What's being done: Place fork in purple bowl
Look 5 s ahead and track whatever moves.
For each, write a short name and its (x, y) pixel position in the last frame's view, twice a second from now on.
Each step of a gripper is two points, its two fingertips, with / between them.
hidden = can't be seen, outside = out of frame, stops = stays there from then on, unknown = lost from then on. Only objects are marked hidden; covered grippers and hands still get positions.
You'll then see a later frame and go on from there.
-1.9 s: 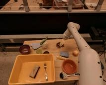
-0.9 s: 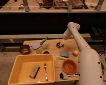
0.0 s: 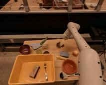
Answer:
robot's right gripper: (62, 39)/(60, 46) (62, 40)/(59, 47) (62, 45)/(57, 53) (61, 45)/(55, 52) (57, 44)/(50, 49) (57, 45)/(48, 49) (53, 46)/(42, 50) (54, 47)/(42, 50) (53, 53)/(41, 56) (52, 57)/(40, 59) (51, 58)/(39, 61)

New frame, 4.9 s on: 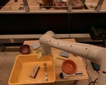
robot's right gripper: (51, 58)/(39, 61) (51, 58)/(39, 61) (50, 61)/(38, 64) (50, 63)/(39, 66) (49, 64)/(41, 66) (48, 65)/(41, 68) (48, 66)/(41, 69) (48, 68)/(41, 70) stops

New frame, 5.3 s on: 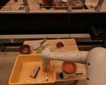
metal fork: (46, 72) (46, 72) (46, 72) (46, 72) (46, 70) (43, 64) (39, 54) (37, 50) (35, 47) (32, 44) (28, 43)
robot's right gripper: (48, 69)/(42, 70) (45, 70)/(44, 70) (45, 70)/(44, 70) (45, 70)/(44, 70) (45, 68)/(44, 69) (43, 62)/(43, 62) (37, 53)/(37, 53) (36, 47)/(35, 47) (36, 47)/(35, 47) (33, 44)/(32, 45) (26, 41)/(26, 41)

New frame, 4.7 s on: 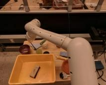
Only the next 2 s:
metal fork: (31, 43) (27, 43) (25, 44) (24, 45) (23, 46)
robot's right gripper: (30, 43)/(30, 43) (25, 41)/(24, 41) (23, 42)/(23, 42) (22, 43)/(21, 43) (23, 43)/(19, 46)

